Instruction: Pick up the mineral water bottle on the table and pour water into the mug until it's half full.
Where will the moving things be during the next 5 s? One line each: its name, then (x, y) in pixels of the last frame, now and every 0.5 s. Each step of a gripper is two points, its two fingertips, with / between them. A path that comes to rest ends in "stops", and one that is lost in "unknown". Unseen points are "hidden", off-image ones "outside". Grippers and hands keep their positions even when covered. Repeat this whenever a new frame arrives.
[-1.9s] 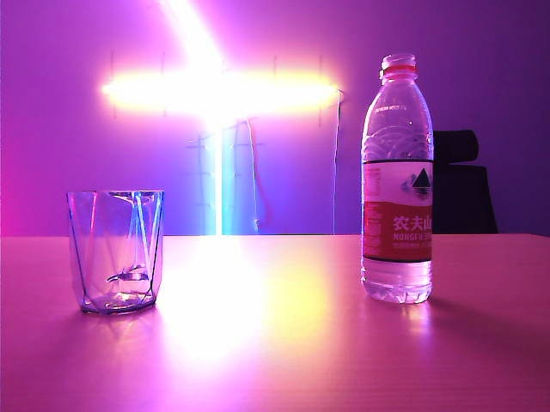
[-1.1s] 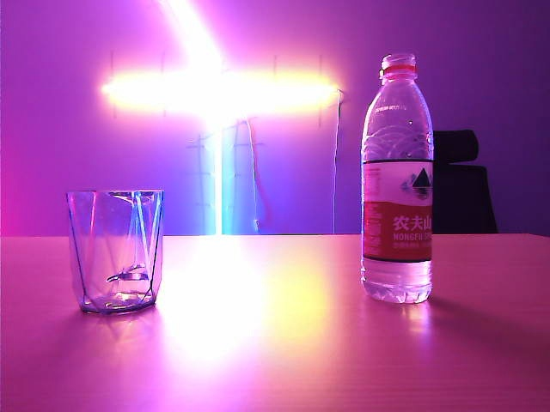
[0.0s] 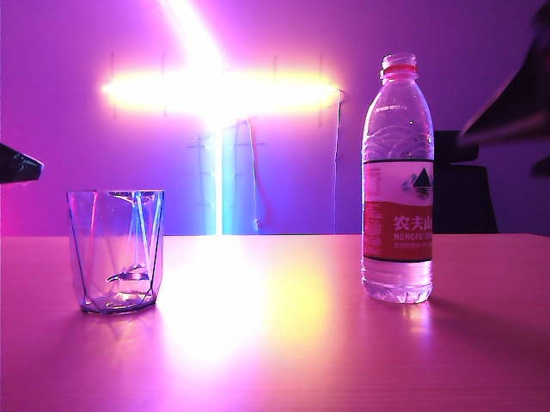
clear plastic water bottle with red label: (397, 179) (397, 179) (397, 179) (397, 179) (398, 177) (321, 124) (235, 121) (215, 144) (232, 158) (246, 168) (249, 166)
robot's left gripper: (42, 180)/(42, 180) (42, 179)/(42, 179) (42, 179)/(42, 179) (41, 169)/(41, 169) (40, 163)/(40, 163) outside outside stops
robot's right gripper: (463, 139)/(537, 170) (395, 178)/(464, 198) (359, 206)/(424, 221) (354, 197)/(418, 211) (368, 199)/(405, 207) (297, 133)/(324, 131) (233, 157)/(250, 137) (225, 178)/(237, 152) (252, 196)/(257, 167) (263, 195)/(263, 165) (269, 190)/(267, 159)

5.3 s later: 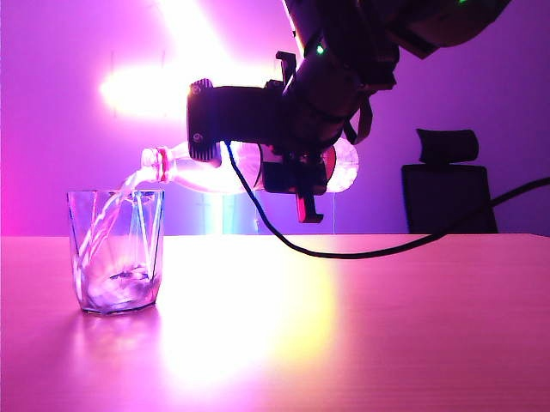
clear plastic water bottle with red label: (252, 165) (254, 164) (256, 163) (258, 163) (259, 163) (251, 160) (248, 137) (256, 105) (333, 138) (370, 170) (377, 178)
robot's right gripper: (270, 189)/(267, 159) (273, 187)/(270, 157) (274, 186)/(270, 156) (277, 186)/(273, 155) (277, 185)/(273, 155) (271, 185)/(269, 155) (263, 186)/(269, 159) (247, 130)/(274, 122) (320, 174)/(349, 176) (347, 191)/(378, 197) (337, 198)/(387, 207)

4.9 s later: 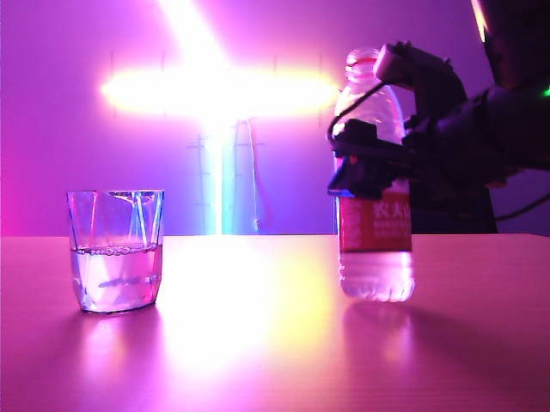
clear plastic water bottle with red label: (371, 176) (385, 178) (391, 178) stops
robot's right gripper: (333, 193)/(384, 202) (344, 191)/(412, 204) (363, 169)/(432, 185) (378, 163)/(449, 186) (411, 108)/(482, 149) (501, 45)/(543, 85) (545, 45)/(545, 45) (548, 43)/(548, 43) outside outside outside

